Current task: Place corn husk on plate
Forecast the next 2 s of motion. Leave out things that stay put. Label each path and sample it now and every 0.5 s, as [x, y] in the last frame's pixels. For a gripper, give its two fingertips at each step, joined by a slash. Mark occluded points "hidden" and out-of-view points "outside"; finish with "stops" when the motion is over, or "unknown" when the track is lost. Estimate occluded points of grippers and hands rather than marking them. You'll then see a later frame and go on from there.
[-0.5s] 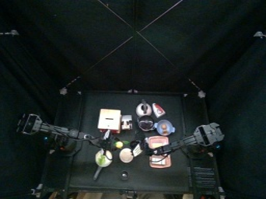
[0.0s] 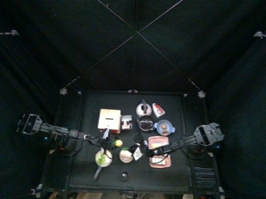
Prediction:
green corn husk: [126, 150] [127, 152] [127, 154] [128, 156] [129, 158]
right gripper: [127, 149]/[128, 151] [127, 151]/[128, 153] [128, 152]/[129, 155] [129, 154]/[130, 156] [129, 155]/[130, 157]

